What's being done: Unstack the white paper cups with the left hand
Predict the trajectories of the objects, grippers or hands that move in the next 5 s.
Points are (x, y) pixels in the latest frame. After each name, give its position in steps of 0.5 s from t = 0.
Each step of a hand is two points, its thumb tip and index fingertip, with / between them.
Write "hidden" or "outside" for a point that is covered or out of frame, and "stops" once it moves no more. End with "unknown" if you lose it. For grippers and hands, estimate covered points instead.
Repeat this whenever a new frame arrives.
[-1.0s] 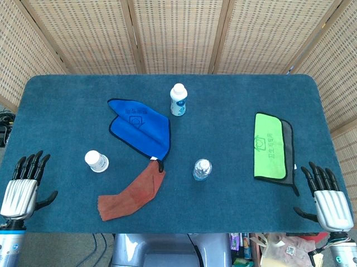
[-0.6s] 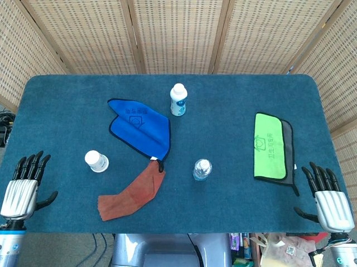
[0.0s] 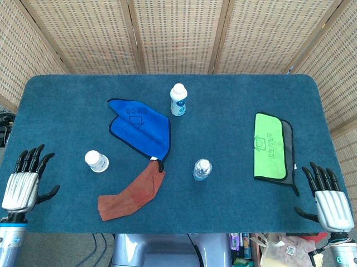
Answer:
white paper cup: (96, 161) (96, 161) (96, 161) (96, 161) (96, 161) (96, 161) (96, 161) (96, 161) (96, 158) (92, 154) (81, 142)
left robot hand: (59, 186)/(54, 154) (67, 171)/(67, 141) (81, 167)/(85, 141) (88, 167)/(90, 143) (89, 166)/(91, 145) (90, 165)/(92, 146) (91, 165)/(93, 148) (92, 165)/(93, 150) (91, 163)/(92, 147) (87, 160)/(88, 143) (74, 149)/(75, 131)

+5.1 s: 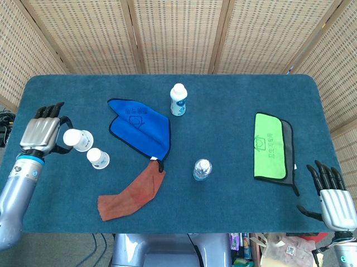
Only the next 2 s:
white paper cup: (78, 140) (55, 145) (69, 158) (74, 159) (74, 159)
left robot hand: (71, 147)/(73, 129) (48, 152)/(48, 133) (62, 164)/(63, 147) (65, 163)/(66, 140) (69, 161)/(66, 127)

